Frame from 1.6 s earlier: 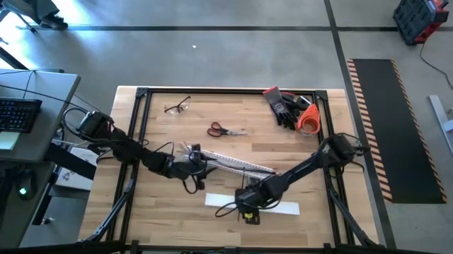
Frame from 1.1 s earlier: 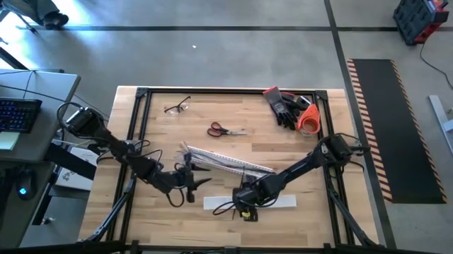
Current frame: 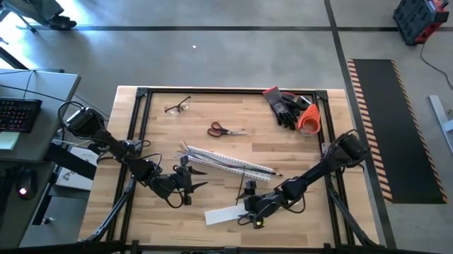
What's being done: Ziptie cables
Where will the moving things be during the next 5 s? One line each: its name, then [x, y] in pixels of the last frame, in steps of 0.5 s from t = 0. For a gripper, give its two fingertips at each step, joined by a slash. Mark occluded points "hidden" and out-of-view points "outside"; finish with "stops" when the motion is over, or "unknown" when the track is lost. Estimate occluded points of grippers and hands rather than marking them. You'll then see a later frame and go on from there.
white duct cover strip: [251, 210] [251, 210] [251, 209] [253, 204] [255, 200] [250, 186] [235, 165] [229, 159] stops
robot's left gripper: [207, 175]/[207, 181] [207, 174]/[207, 181] [207, 175]/[207, 182] [207, 175]/[207, 182] [207, 176]/[208, 182] [206, 170]/[206, 170] [197, 157]/[197, 157] stops
robot's right gripper: [238, 215]/[236, 200] [242, 219]/[239, 204] [242, 218]/[240, 203] [241, 212]/[241, 202] [243, 208]/[243, 197] [239, 188]/[239, 177] [219, 166]/[221, 157] [211, 160]/[214, 151] stops

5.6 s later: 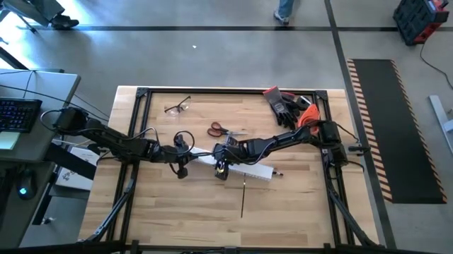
black zip tie: [244, 191] [247, 193] [251, 191] [253, 189] stops
robot's left gripper: [198, 157]/[198, 157] [198, 162]/[198, 162] [206, 169]/[206, 169] [202, 156]/[202, 156] [193, 155]/[193, 155] [193, 158]/[193, 158] [193, 159]/[193, 159] [194, 159]/[194, 159] stops
robot's right gripper: [214, 165]/[217, 156] [216, 169]/[218, 160] [216, 174]/[217, 164] [222, 172]/[222, 162] [214, 166]/[215, 156] stops

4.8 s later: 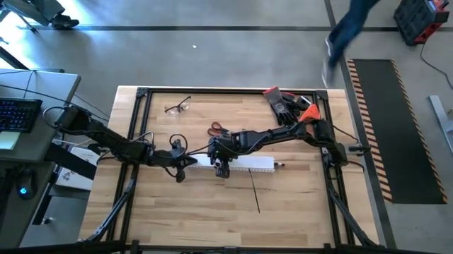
white duct cover strip: [231, 161] [231, 160] [231, 160] [231, 160] [232, 160] [233, 160] [233, 169] [237, 183] [234, 181] [233, 178] [233, 175]
white slotted cable duct: [231, 164] [232, 164] [232, 164] [232, 164] [233, 163] [234, 162] [233, 164] [232, 173] stops
grey cable bundle: [231, 163] [232, 162] [232, 162] [232, 162] [233, 162] [234, 162] [233, 164] [232, 173] stops
black zip tie: [254, 188] [255, 187] [254, 187] [253, 186] [253, 186] [255, 186] [255, 189] [266, 192] stops
robot's left gripper: [196, 161]/[196, 161] [201, 161]/[201, 161] [201, 155]/[201, 155] [201, 156]/[201, 156] [201, 158]/[201, 158] [203, 157]/[203, 157] [202, 156]/[202, 156] [201, 158]/[201, 159] [200, 162]/[200, 163] [196, 172]/[196, 172] [199, 182]/[199, 182]
robot's right gripper: [215, 166]/[216, 157] [214, 164]/[215, 155] [217, 164]/[218, 155] [216, 161]/[217, 152] [216, 162]/[218, 153] [216, 162]/[218, 153] [218, 172]/[219, 162] [227, 193]/[225, 183] [223, 185]/[221, 175] stops

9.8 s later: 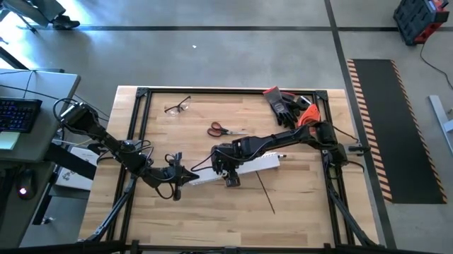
robot's left gripper: [199, 177]/[199, 177] [200, 177]/[200, 177] [201, 177]/[201, 177] [201, 176]/[201, 176] [201, 176]/[201, 176] [201, 176]/[201, 176] [195, 185]/[195, 185] [185, 181]/[184, 184] [193, 175]/[193, 179] [199, 176]/[199, 176] [198, 181]/[198, 181]
robot's right gripper: [223, 176]/[222, 167] [224, 175]/[222, 166] [224, 176]/[222, 166] [225, 175]/[223, 166] [225, 175]/[224, 166] [225, 175]/[223, 166] [223, 181]/[221, 173] [227, 185]/[226, 176] stops

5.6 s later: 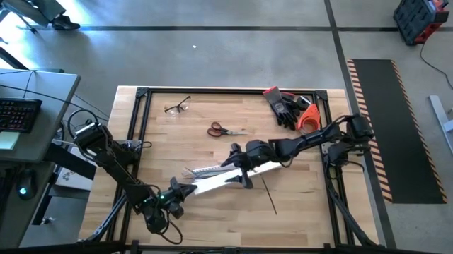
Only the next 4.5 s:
white duct cover strip: [237, 176] [238, 176] [239, 176] [239, 173] [239, 167] [239, 164] [239, 166] stops
robot's left gripper: [197, 187]/[197, 187] [198, 186]/[198, 186] [198, 186]/[198, 186] [197, 185]/[197, 186] [185, 186]/[186, 192] [184, 175]/[184, 175] [195, 176]/[195, 176] [197, 175]/[197, 175] stops
robot's right gripper: [224, 180]/[221, 167] [232, 187]/[228, 172] [231, 186]/[228, 175] [230, 181]/[228, 172] [231, 168]/[230, 159] [229, 172]/[228, 162] stops

